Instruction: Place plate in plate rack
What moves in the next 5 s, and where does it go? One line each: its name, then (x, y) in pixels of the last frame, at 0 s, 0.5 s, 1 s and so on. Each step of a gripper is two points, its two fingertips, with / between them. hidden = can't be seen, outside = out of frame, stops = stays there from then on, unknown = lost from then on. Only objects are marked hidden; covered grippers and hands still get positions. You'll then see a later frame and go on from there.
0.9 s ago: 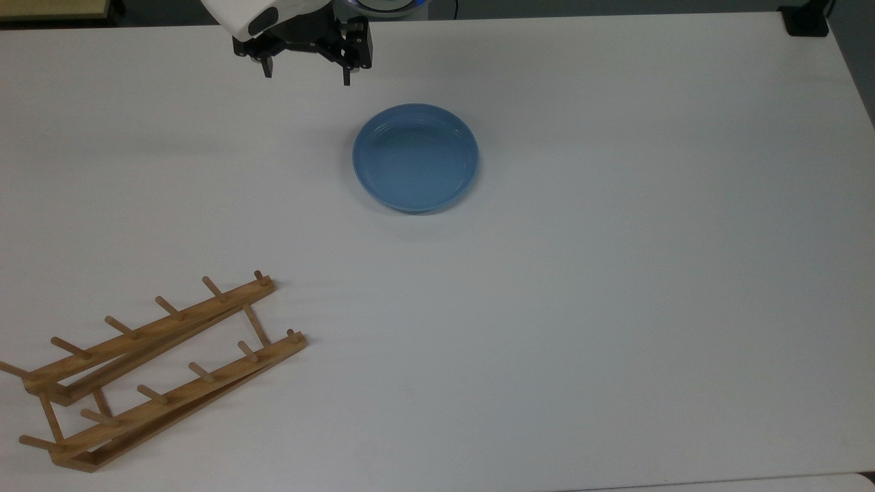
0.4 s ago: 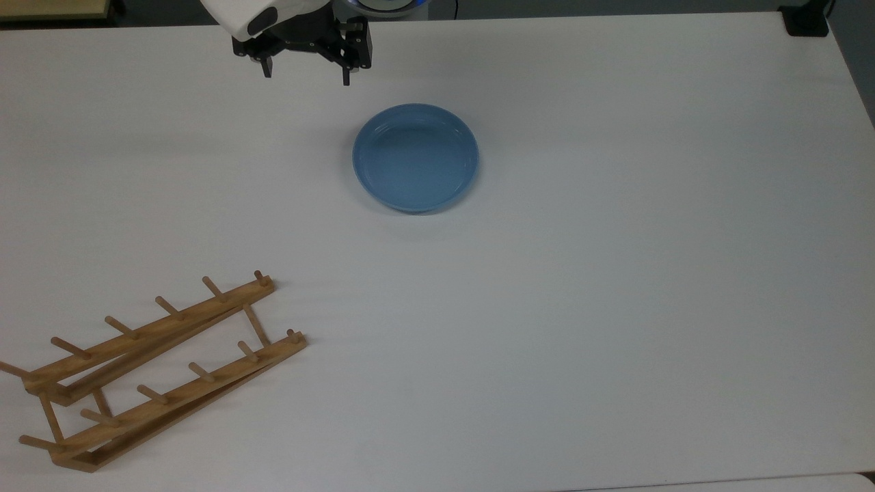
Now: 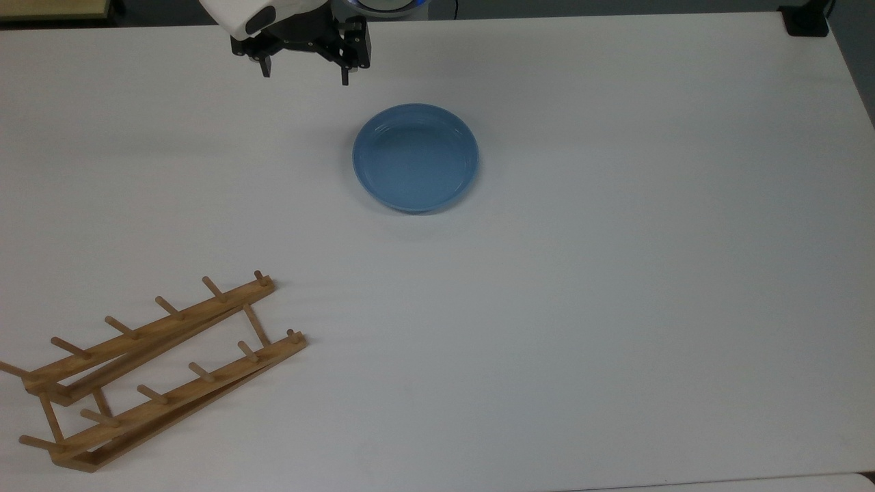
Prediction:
blue plate: (416, 159) (416, 159) (416, 159) (416, 159) (416, 159) (419, 162) (426, 171) (416, 187) (321, 245) (181, 272) (80, 272)
gripper: (271, 72)/(343, 79) (289, 90)/(359, 94) (313, 161)/(372, 150) (339, 182)/(374, 168) (353, 190)/(378, 179) (363, 191)/(373, 186) (375, 193)/(380, 190) (352, 197)/(356, 196) (243, 237)/(247, 237) (104, 221)/(109, 223) (11, 189)/(16, 193)

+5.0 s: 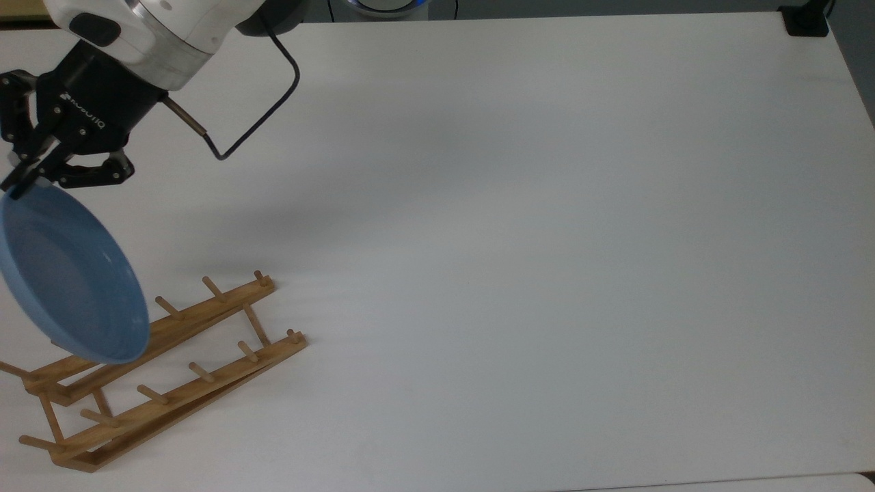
blue plate: (72, 272) (39, 287) (49, 307) (42, 313) (43, 321) (58, 337) (67, 330) stops
gripper: (6, 188)/(11, 192) outside outside outside outside outside outside/(20, 284) (1, 274)/(35, 294) (9, 273)/(48, 298) (153, 223)/(227, 269) (310, 130)/(379, 152)

